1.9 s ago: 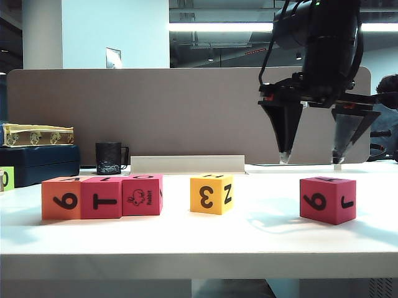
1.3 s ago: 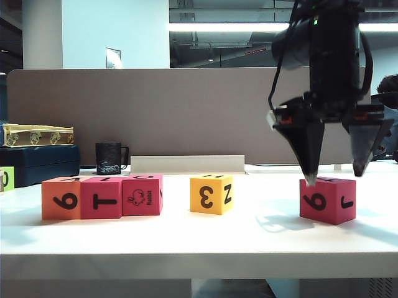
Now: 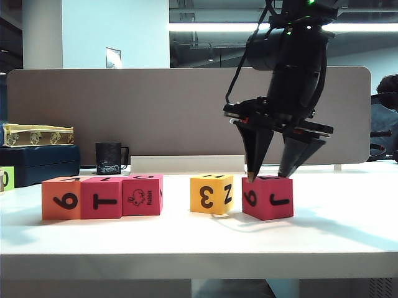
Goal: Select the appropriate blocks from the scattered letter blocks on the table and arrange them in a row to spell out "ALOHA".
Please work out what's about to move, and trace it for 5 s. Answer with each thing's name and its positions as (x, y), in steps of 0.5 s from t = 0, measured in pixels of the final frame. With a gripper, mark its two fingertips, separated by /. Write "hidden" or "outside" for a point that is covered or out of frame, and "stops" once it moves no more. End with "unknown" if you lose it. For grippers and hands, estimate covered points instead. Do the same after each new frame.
pink block with A, J and 6: (267, 197) (264, 197) (264, 197) (263, 197) (253, 196) (229, 196) (229, 196) (229, 196) (239, 194) (253, 192) (260, 191)
yellow block with H and 3: (211, 194) (211, 194) (211, 194) (211, 194) (207, 194) (195, 193) stops
robot's right gripper: (250, 182)/(278, 186) (232, 186)/(279, 193) (226, 146)/(270, 153) (299, 167)/(303, 166) (275, 192)/(277, 192) (244, 190)/(246, 191) (236, 191)/(238, 192) (214, 188)/(216, 189) (208, 203)/(209, 204) (235, 195)/(236, 195) (217, 189)/(218, 189)

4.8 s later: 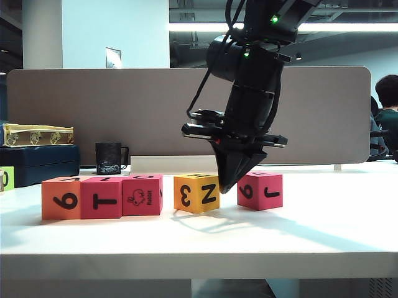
pink block with A, J and 6: (260, 191) (260, 191) (260, 191) (260, 191) (260, 191) (260, 191) (260, 191) (260, 191) (260, 191) (258, 191) (250, 192)
yellow block with H and 3: (197, 193) (191, 192) (186, 192) (183, 192) (183, 192) (182, 193) (175, 195) stops
robot's right gripper: (223, 193)/(224, 193) (210, 182)/(211, 182) (204, 180)/(206, 180) (200, 171)/(202, 171) (192, 161)/(193, 161) (188, 176)/(189, 176) (179, 176)/(180, 176) (207, 157)/(221, 156) (238, 166)/(282, 165) (234, 190)/(277, 187) (243, 189)/(266, 188)

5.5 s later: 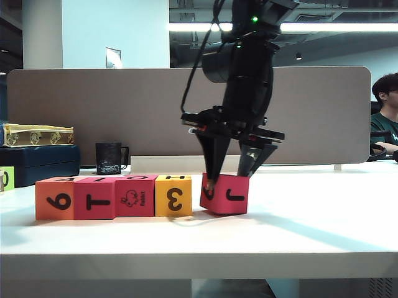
pink block with A, J and 6: (225, 194) (221, 194) (218, 194) (218, 194) (217, 194) (213, 195) (212, 195) (200, 195) stops
yellow block with H and 3: (173, 196) (172, 195) (172, 195) (173, 195) (173, 195) (174, 195) (175, 195) (165, 194) stops
orange block with A and 6: (60, 199) (60, 199) (59, 199) (59, 199) (59, 199) (59, 199) (59, 199) (52, 199) stops
robot's left gripper: outside outside outside outside outside outside outside outside outside (41, 10)/(43, 10) outside
robot's right gripper: (213, 188)/(237, 191) (199, 186)/(236, 190) (187, 165)/(228, 172) (250, 164)/(250, 164) (239, 175)/(240, 175) (231, 175)/(233, 175) (238, 182)/(239, 182) (221, 180)/(222, 180) (230, 134)/(231, 134) (211, 2)/(212, 3) (252, 54)/(254, 54)

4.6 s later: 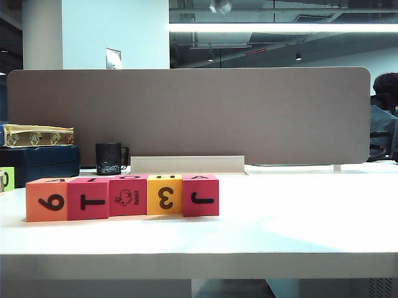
robot's left gripper: (29, 3)/(30, 2) outside outside outside outside outside outside stops
robot's right gripper: (216, 6)/(217, 7) (253, 56)/(255, 57) (262, 64)/(263, 64) (261, 63)/(262, 64) (261, 63)/(262, 64) (261, 63)/(262, 64) (260, 63)/(262, 64) (265, 65)/(266, 66) (329, 40)/(330, 41) outside outside

